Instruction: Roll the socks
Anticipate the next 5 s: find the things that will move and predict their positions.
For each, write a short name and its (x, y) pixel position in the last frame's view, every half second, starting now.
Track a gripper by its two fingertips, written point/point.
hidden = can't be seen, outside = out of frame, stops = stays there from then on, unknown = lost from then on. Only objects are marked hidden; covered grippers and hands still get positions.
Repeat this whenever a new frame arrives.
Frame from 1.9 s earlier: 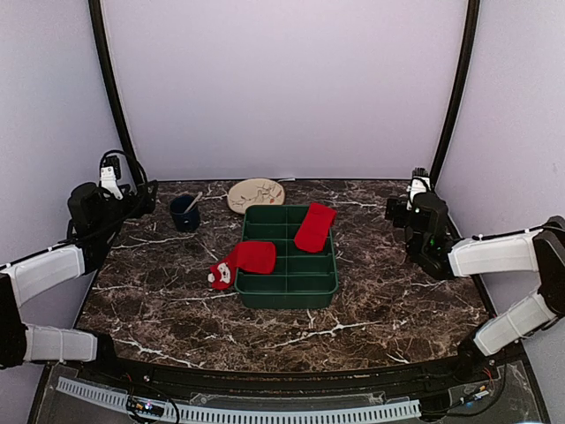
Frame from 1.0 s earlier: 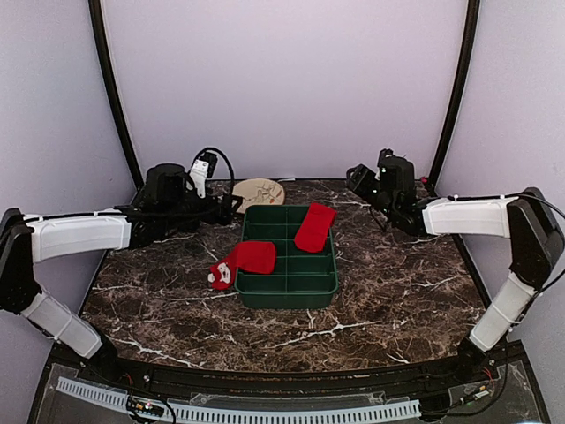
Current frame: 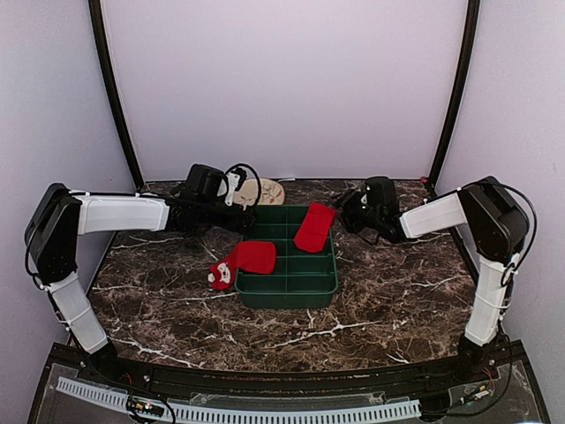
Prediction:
red Santa sock: (315, 227) (314, 227) (313, 227) (311, 226) (316, 223) (330, 207) (343, 203) (356, 203) (358, 206) stops
red Santa sock: (243, 261) (243, 261) (243, 261) (242, 261) (242, 261) (238, 259) (246, 249) stops
robot's left gripper: (231, 209)/(258, 218) (233, 215)/(259, 224) (233, 218)/(258, 226) (233, 223)/(255, 230) (236, 227)/(250, 231) (244, 225)/(250, 227) (260, 215)/(265, 216) (282, 198)/(287, 200) (250, 169)/(270, 175) (251, 266)/(257, 270) (251, 305)/(252, 306)
robot's right gripper: (330, 199)/(337, 215) (326, 199)/(333, 214) (325, 201)/(329, 212) (326, 206)/(326, 206) (328, 200)/(328, 200) (335, 179)/(335, 179) (347, 176)/(347, 176) (361, 175)/(361, 175) (363, 173)/(363, 173) (365, 179)/(365, 179) (363, 180)/(363, 180)

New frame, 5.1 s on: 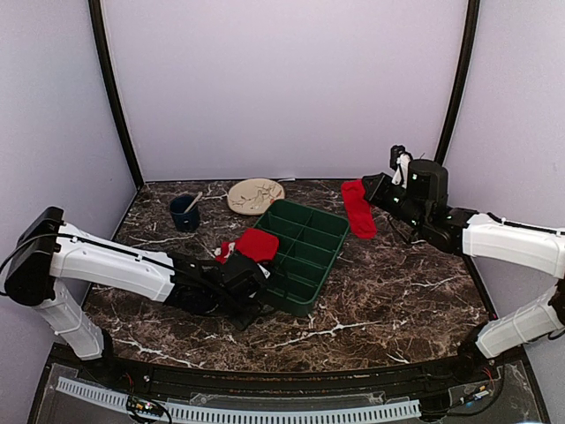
green compartment tray: (291, 257) (296, 251) (308, 233) (315, 215) (320, 204) stops
red Santa sock: (358, 208) (360, 208) (362, 205) (365, 206) (355, 216) (325, 242) (295, 268) (278, 295) (282, 261) (286, 294) (289, 295)
red Santa sock: (249, 246) (252, 239) (269, 223) (277, 212) (282, 206) stops
robot's left gripper: (251, 307)/(253, 308) (262, 293)/(263, 294) (290, 272)/(291, 273) (298, 244)/(299, 244) (312, 239)/(314, 240) (269, 232)/(282, 239) (236, 233)/(257, 244) (230, 239)/(253, 248) (216, 229)/(240, 230) (216, 239)/(241, 241) (242, 254)/(263, 258)
robot's right gripper: (363, 179)/(363, 179) (365, 178)/(365, 178) (367, 176)/(367, 176) (370, 176)/(370, 176) (370, 180)/(370, 180) (344, 192)/(344, 192) (290, 241)/(290, 241) (274, 278)/(274, 278) (282, 246)/(283, 245) (279, 312)/(294, 287) (304, 260)/(316, 253)

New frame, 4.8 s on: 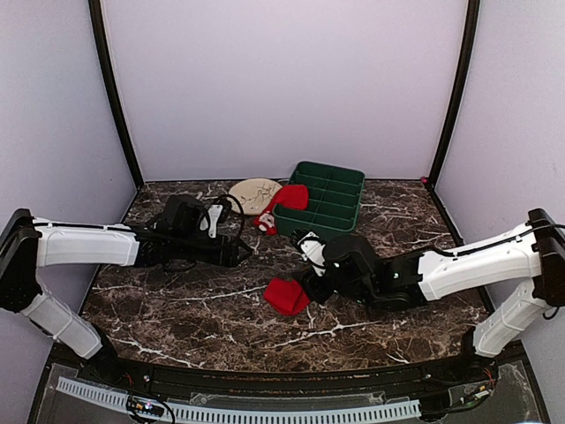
red Santa sock: (289, 296) (291, 295) (291, 294) (292, 296) (293, 296) (290, 288) (289, 284) stops
robot's left gripper: (229, 249)/(252, 252) (256, 264)/(273, 267) (266, 278)/(280, 281) (275, 284)/(282, 285) (281, 282)/(284, 283) (279, 286)/(281, 287) (267, 291)/(280, 298) (275, 260)/(289, 266) (282, 261)/(290, 264) (286, 265)/(292, 266) (286, 268)/(293, 270)
robot's right gripper: (293, 274)/(312, 257) (307, 261)/(310, 260) (302, 277)/(304, 276) (305, 280)/(308, 279) (305, 284)/(307, 284) (292, 275)/(294, 275) (289, 269)/(293, 268) (295, 266)/(305, 264) (300, 277)/(307, 277) (297, 279)/(304, 279) (298, 282)/(304, 283)

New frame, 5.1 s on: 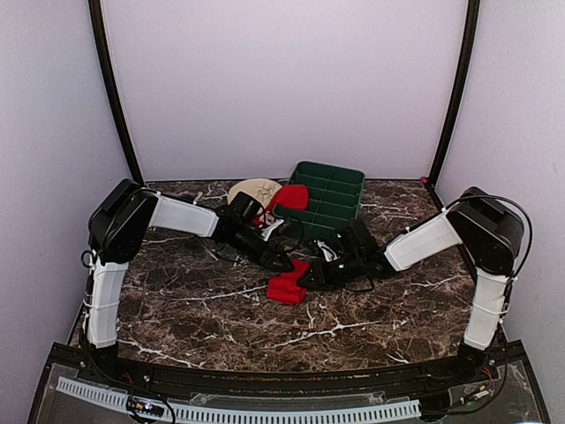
red Santa sock: (289, 284) (287, 284) (285, 284) (285, 285) (282, 288) (281, 295) (281, 299) (282, 299) (280, 297) (278, 291) (277, 288)
robot's left gripper: (287, 268)/(293, 269) (288, 268)/(293, 269) (288, 268)/(293, 270) (286, 263)/(292, 264) (277, 242)/(284, 242) (265, 252)/(272, 253) (267, 284)/(274, 289) (266, 303)/(271, 307) (266, 307)/(268, 308) (268, 307)/(269, 308) (260, 297)/(263, 300)
robot's right gripper: (298, 283)/(304, 284) (295, 284)/(300, 285) (295, 285)/(296, 286) (295, 279)/(296, 279) (282, 292)/(283, 291) (288, 317)/(295, 307) (299, 279)/(309, 273) (297, 264)/(300, 263) (289, 265)/(291, 265) (275, 259)/(277, 259) (278, 253)/(287, 249)

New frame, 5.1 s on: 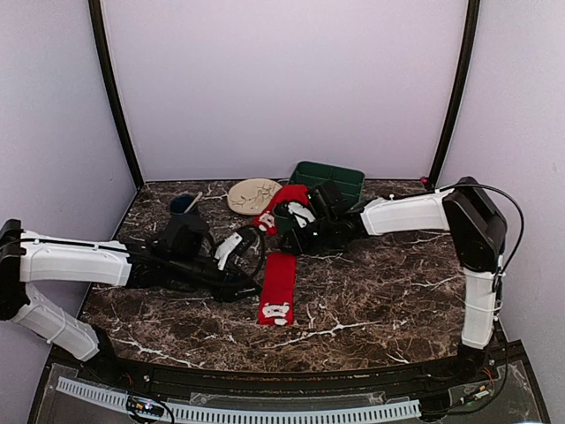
robot's left gripper: (255, 284)/(261, 291) (218, 223)/(239, 244) (214, 232)/(241, 246) (204, 244)/(233, 253) (200, 246)/(230, 254) (197, 246)/(227, 253) (194, 245)/(225, 253) (193, 245)/(224, 252) (192, 247)/(223, 254) (205, 264)/(231, 277) (223, 286)/(244, 304)
robot's right gripper: (280, 247)/(291, 242) (299, 239)/(310, 230) (285, 292)/(295, 274) (292, 329)/(296, 304) (288, 327)/(289, 307) (287, 332)/(287, 314) (282, 329)/(282, 313) (284, 324)/(284, 318) (283, 321)/(284, 320) stops

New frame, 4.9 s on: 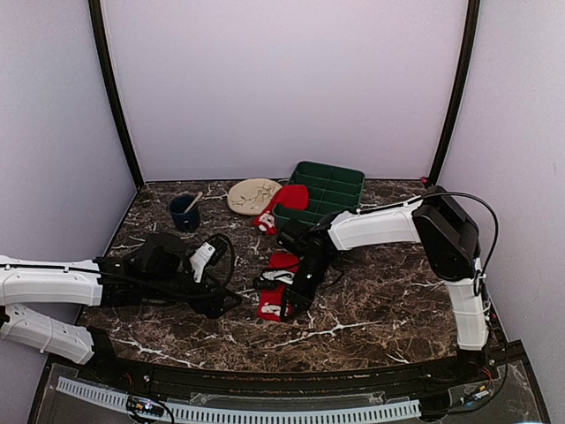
robot's left gripper: (220, 284)/(241, 301) (237, 292)/(256, 314) (248, 300)/(260, 320) (259, 305)/(264, 320) (259, 312)/(263, 325) (263, 315)/(264, 321) (264, 319)/(265, 321) (266, 323)/(267, 324) (265, 319)/(265, 320) stops
robot's right gripper: (283, 319)/(284, 319) (284, 320)/(284, 319) (283, 322)/(283, 322) (283, 322)/(283, 322) (282, 321)/(282, 321) (283, 321)/(283, 321) (284, 322)/(284, 322) (285, 320)/(287, 319) (288, 313)/(291, 312) (293, 307)/(295, 306) (307, 305)/(310, 302)

